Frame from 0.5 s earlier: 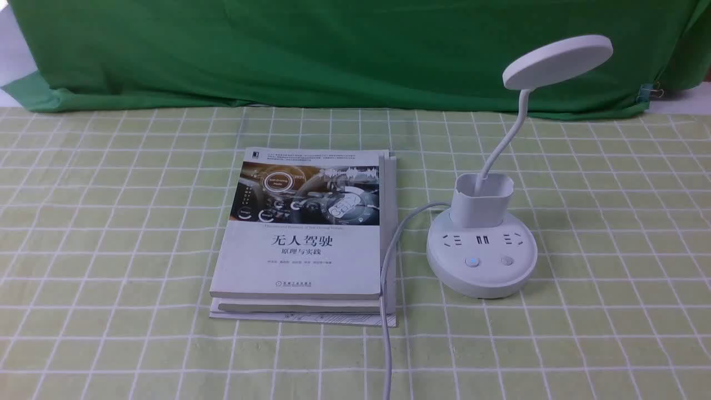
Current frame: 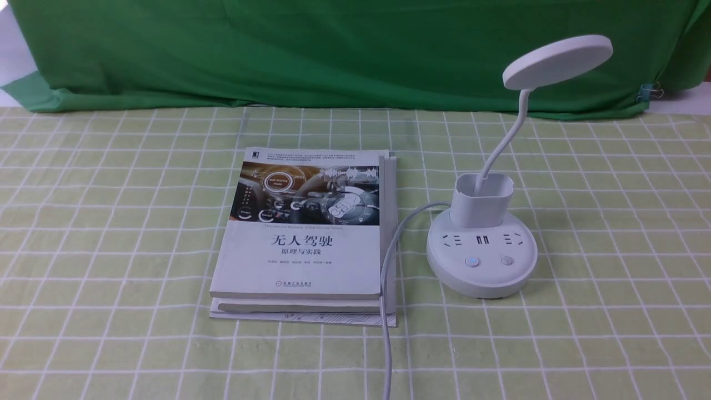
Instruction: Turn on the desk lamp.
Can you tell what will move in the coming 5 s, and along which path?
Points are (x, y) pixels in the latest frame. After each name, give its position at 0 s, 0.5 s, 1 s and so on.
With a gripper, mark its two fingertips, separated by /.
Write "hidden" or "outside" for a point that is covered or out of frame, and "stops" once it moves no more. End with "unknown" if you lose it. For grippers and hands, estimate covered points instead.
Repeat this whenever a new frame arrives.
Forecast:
black robot gripper: outside outside outside outside outside outside outside outside (485, 260)/(478, 246) (484, 256)/(477, 241) (489, 238)/(483, 224)

